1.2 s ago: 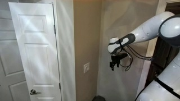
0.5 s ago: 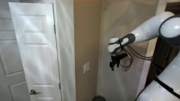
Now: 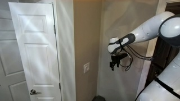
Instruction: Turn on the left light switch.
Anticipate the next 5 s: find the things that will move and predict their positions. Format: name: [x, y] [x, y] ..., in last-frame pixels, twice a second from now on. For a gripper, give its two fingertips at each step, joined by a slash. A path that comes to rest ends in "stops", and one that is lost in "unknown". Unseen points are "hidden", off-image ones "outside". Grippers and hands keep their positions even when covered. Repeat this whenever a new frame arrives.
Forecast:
gripper: [118, 67]/[113, 70] [118, 67]/[113, 70] [117, 67]/[112, 70] [108, 67]/[104, 70] [99, 68]/[97, 69] [93, 68]/[93, 68] [90, 70]/[90, 70] [89, 69]/[89, 69] [88, 69]/[88, 69] [86, 69]/[86, 69] [89, 71]/[89, 71]

